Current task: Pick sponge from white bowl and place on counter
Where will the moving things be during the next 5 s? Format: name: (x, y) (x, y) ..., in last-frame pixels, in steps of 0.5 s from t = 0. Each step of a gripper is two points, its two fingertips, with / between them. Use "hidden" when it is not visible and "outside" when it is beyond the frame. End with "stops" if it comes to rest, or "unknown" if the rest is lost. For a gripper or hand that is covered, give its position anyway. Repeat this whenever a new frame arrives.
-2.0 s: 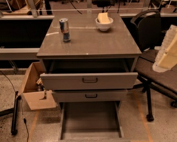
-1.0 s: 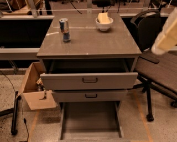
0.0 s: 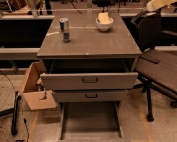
robot gripper with yellow fingers: (149, 7)/(152, 8) (142, 8)/(145, 9) (136, 9)/(139, 9) (130, 10)/(132, 10) (125, 11)/(127, 11) (119, 14)/(121, 13) (113, 17)/(115, 16) (112, 16)/(115, 15) (109, 14)/(111, 14) (108, 10)/(110, 9) (104, 10)/(107, 9)

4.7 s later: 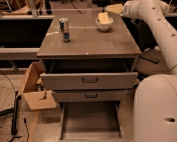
robot gripper with yellow fingers: (107, 9)/(109, 8) (103, 10)/(106, 9) (101, 11)/(104, 10) (99, 12)/(104, 10) (97, 12)/(103, 11) (96, 14)/(104, 12) (94, 16)/(104, 13) (92, 17)/(104, 13) (93, 17)/(103, 14) (95, 17)/(103, 15) (97, 17)/(102, 15)

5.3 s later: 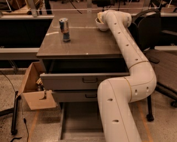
yellow sponge: (105, 19) (109, 14) (116, 9) (123, 10) (128, 14) (126, 18) (124, 24) (120, 29) (116, 37) (115, 41) (118, 41)
robot gripper with yellow fingers: (98, 16)/(102, 14) (103, 9)/(106, 8) (110, 2)/(113, 2) (117, 3)/(120, 3) (122, 6)/(125, 6) (121, 10)/(124, 10) (118, 16)/(122, 15) (114, 22)/(117, 21) (109, 31)/(112, 29) (105, 35)/(109, 33) (103, 28)/(109, 26)

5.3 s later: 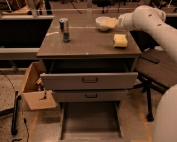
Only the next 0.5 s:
robot gripper with yellow fingers: (101, 24)/(109, 21) (107, 16)/(114, 14)

